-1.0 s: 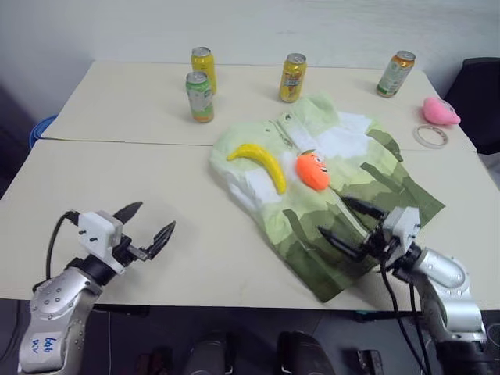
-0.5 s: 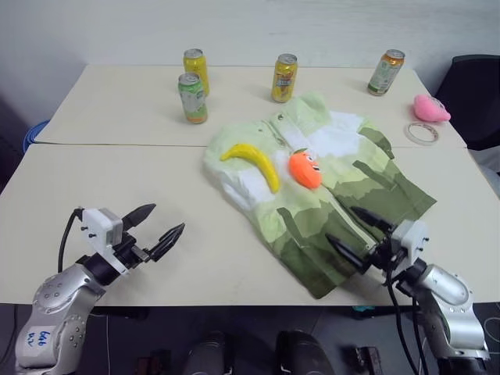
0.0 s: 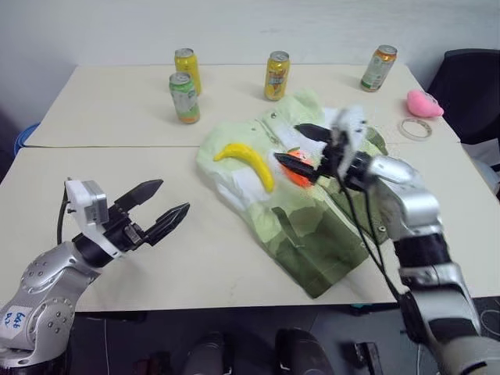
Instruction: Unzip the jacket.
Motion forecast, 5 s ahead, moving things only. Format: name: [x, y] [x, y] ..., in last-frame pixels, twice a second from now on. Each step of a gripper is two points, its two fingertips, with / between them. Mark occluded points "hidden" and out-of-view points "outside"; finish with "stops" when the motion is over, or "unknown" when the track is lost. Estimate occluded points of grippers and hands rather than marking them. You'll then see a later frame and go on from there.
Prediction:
yellow banana: [248, 159] [251, 160] [248, 161] [246, 161] [262, 141] [344, 136] [460, 186] hidden [415, 327] [405, 322] [402, 319]
green and white jacket: [309, 184] [311, 184] [308, 184] [306, 184] [310, 185] [312, 185] [307, 185] [318, 185] [327, 187] [328, 189] [297, 227]
orange plush zipper charm: [298, 167] [301, 169] [300, 169] [299, 169] [305, 170] [308, 168] [302, 166] [314, 167] [323, 169] [319, 173] [294, 209]
left gripper: [162, 180]/[190, 204] [163, 192]/[191, 213] [169, 193]/[195, 214] [175, 194]/[199, 215] [174, 196]/[200, 218] [174, 191]/[200, 214] [180, 183]/[203, 207] [194, 170]/[209, 199] [237, 159]/[244, 179] [234, 183]/[237, 190] [203, 249]/[205, 260]
right gripper: [294, 127]/[273, 155] [264, 148]/[245, 173] [264, 146]/[246, 166] [263, 143]/[248, 160] [272, 139]/[258, 150] [354, 141]/[343, 148] [460, 183]/[447, 195] [405, 156]/[376, 186] [341, 199]/[320, 230] [346, 209]/[323, 239] [312, 226]/[300, 262]

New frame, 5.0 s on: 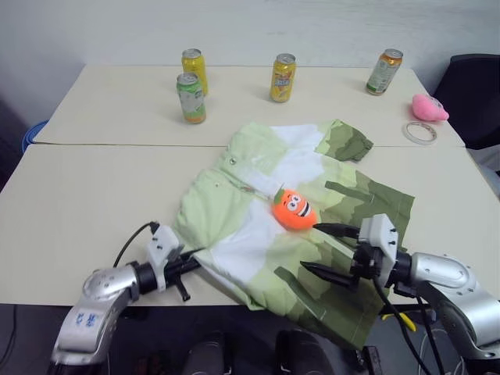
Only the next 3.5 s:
yellow banana: [402, 319] [403, 320] [403, 320] [402, 318] [405, 324] [413, 326] [409, 323] [404, 318]
green and white jacket: [297, 227] [285, 250] [280, 250] [278, 249] [283, 250] [281, 250] [283, 252] [277, 252]
orange plush zipper charm: [294, 209] [295, 237] [295, 238] [306, 239] [379, 245] [495, 215] [474, 230] [463, 275]
left gripper: [203, 249]/[205, 260] [202, 288]/[201, 303] [169, 246]/[176, 276] [228, 192]/[231, 224] [227, 202]/[230, 232] [214, 207]/[223, 235] [210, 213]/[220, 241] [179, 204]/[195, 230]
right gripper: [312, 226]/[300, 262] [336, 219]/[322, 251] [314, 219]/[303, 251] [308, 230]/[296, 257] [384, 245]/[375, 259] [498, 213]/[492, 230] [480, 227]/[463, 245] [389, 184]/[368, 222]

